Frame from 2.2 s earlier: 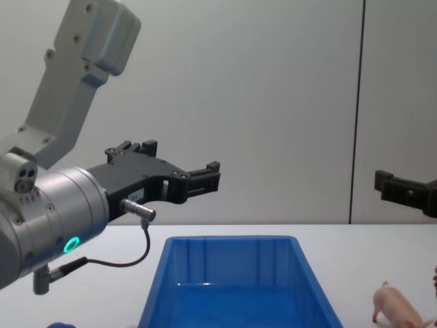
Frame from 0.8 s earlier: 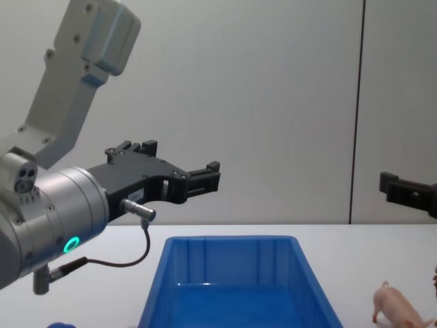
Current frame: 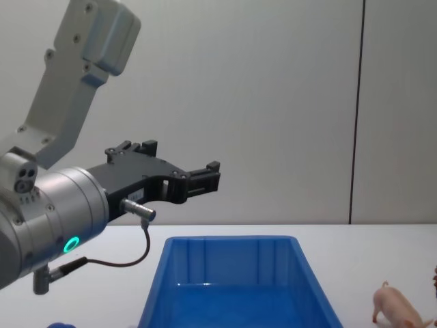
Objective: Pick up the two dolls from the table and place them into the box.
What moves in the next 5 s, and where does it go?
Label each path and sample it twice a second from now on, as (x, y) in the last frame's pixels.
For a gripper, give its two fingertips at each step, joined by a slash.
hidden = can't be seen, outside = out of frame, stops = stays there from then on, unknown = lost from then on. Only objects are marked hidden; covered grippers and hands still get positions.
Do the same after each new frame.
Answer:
brown toy lion: (436, 307) (436, 307) (436, 307) (436, 307) (426, 272) (407, 216) (350, 200) (271, 237) (210, 301) stops
right gripper: outside outside outside outside (421, 291)/(428, 284) (397, 234)/(414, 226) (338, 210)/(362, 204) (276, 216)/(311, 209) (256, 228)/(306, 218) (300, 237)/(354, 225) (352, 248)/(410, 233)

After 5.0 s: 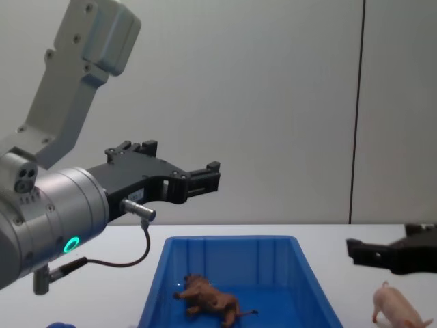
pink toy pig: (399, 310) (399, 310) (399, 310) (398, 303) (391, 257) (347, 216) (277, 219) (216, 312) (214, 312) stops
left gripper: (151, 148)/(214, 171) (151, 148)/(214, 171) (151, 148)/(214, 171) (151, 148)/(214, 171) (151, 148)/(214, 171) (151, 148)/(214, 171) (151, 148)/(214, 171) (150, 148)/(213, 172) (145, 153)/(209, 176) (140, 157)/(204, 179) (116, 177)/(180, 200)
right gripper: (352, 248)/(410, 233) (370, 287)/(428, 269) (381, 313)/(425, 299) (390, 315)/(420, 305) (387, 267)/(413, 259) (343, 225)/(368, 217) (283, 207)/(312, 199) (261, 214)/(305, 204) (300, 214)/(351, 204) (338, 214)/(396, 204) (364, 213)/(427, 203)

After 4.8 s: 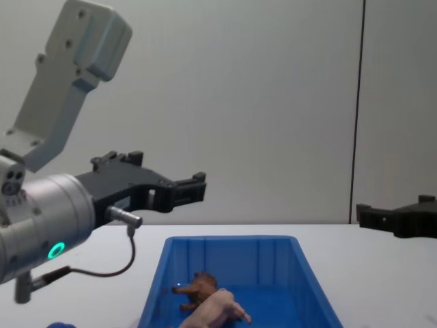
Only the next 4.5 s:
round blue toy: (61, 327) (61, 327) (61, 327) (61, 327) (63, 320) (68, 301) (73, 281) (111, 246) (184, 233) (192, 263)
left gripper: (137, 159)/(201, 182) (84, 204)/(149, 226) (35, 268)/(100, 287) (25, 312)/(80, 323) (39, 319)/(80, 320) (47, 297)/(81, 301) (56, 274)/(82, 281) (93, 239)/(117, 246) (161, 204)/(187, 213) (197, 183)/(240, 201)
right gripper: (361, 214)/(423, 204) (368, 213)/(432, 203) stops

